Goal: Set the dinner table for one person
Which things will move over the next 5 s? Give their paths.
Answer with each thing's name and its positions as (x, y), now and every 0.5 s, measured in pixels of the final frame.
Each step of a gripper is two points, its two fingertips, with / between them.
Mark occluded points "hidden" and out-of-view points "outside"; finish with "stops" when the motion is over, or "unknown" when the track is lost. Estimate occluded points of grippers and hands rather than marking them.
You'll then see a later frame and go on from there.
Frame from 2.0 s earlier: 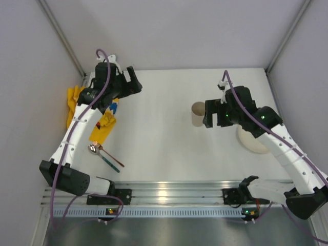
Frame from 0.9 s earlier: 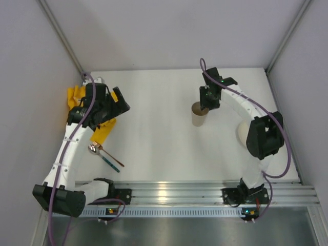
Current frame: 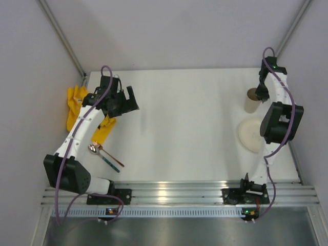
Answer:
yellow Pikachu placemat: (92, 113) (92, 113) (92, 113) (92, 113) (93, 112) (100, 108) (158, 114) (164, 117) (167, 118) stops
robot's left gripper: (122, 114)/(138, 108) (117, 110)/(134, 106) (113, 98)/(129, 97) (108, 98)/(123, 97) (101, 103)/(104, 102) (134, 100)/(134, 100) (194, 122)/(194, 122) (201, 124)/(216, 129) (184, 123)/(202, 128) (158, 136)/(176, 139) (136, 133)/(154, 131)
robot's right gripper: (262, 102)/(262, 102) (252, 103)/(268, 108) (256, 91)/(276, 99) (249, 108)/(271, 115) (248, 112)/(271, 118) (248, 109)/(270, 115) (245, 110)/(268, 115) (241, 109)/(263, 113) (255, 94)/(277, 101) (246, 89)/(265, 95) (243, 96)/(247, 97)

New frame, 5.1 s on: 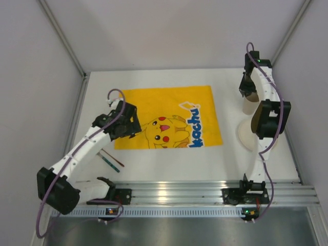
beige cup: (251, 103) (232, 94) (211, 93) (205, 91) stops
copper fork: (109, 154) (109, 154) (109, 154) (109, 154) (112, 152) (112, 148) (117, 135) (124, 115) (129, 121) (130, 125) (130, 125)
robot's left gripper: (120, 135)/(137, 130) (101, 152)/(116, 141) (110, 161)/(122, 150) (111, 161)/(120, 152) (115, 157)/(118, 154) (116, 153)/(116, 153) (113, 139)/(113, 139) (123, 117)/(123, 117) (129, 130)/(129, 130) (113, 126)/(129, 122) (97, 165)/(108, 151)
robot's right gripper: (244, 97)/(244, 97) (214, 84)/(214, 84) (200, 89)/(200, 89) (189, 92)/(202, 92) (197, 89)/(212, 89) (201, 94)/(216, 94) (203, 93)/(218, 94) (210, 99)/(225, 99) (221, 103)/(237, 105) (220, 101)/(238, 103) (222, 114)/(241, 117)

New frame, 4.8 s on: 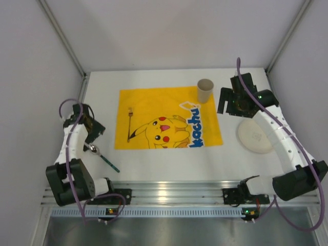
spoon with green handle: (104, 158) (104, 158) (104, 159) (100, 111) (183, 104) (191, 119) stops
robot's left gripper: (90, 148)/(102, 135) (105, 168)/(112, 155) (109, 162)/(109, 161) (104, 110)/(104, 110) (185, 110)/(186, 110) (191, 124)/(191, 123) (190, 125)/(199, 123) (178, 116)/(192, 115) (148, 117)/(162, 114) (142, 119)/(156, 117) (144, 121)/(157, 118)
robot's right gripper: (221, 111)/(239, 114) (222, 118)/(241, 121) (224, 117)/(243, 121) (229, 118)/(248, 122) (234, 130)/(254, 136) (237, 134)/(257, 141) (235, 135)/(255, 140) (225, 134)/(244, 137) (230, 126)/(246, 130) (235, 133)/(238, 134) (243, 127)/(243, 127)

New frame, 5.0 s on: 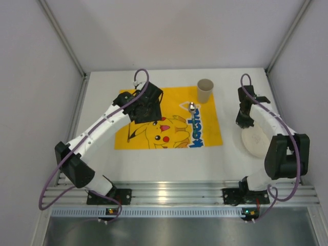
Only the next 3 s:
cream round plate: (261, 139) (219, 99) (177, 115) (166, 116) (162, 117) stops
robot's left gripper: (144, 121)/(157, 118) (125, 119)/(138, 114) (100, 133)/(118, 122) (93, 139)/(110, 126) (94, 137)/(112, 126) (110, 126)/(130, 120) (119, 112)/(139, 108)
robot's right gripper: (243, 127)/(243, 127) (192, 94)/(193, 94) (157, 118)/(157, 118) (146, 124)/(146, 124) (139, 127)/(153, 119) (162, 114)/(181, 106) (207, 144)/(224, 143)

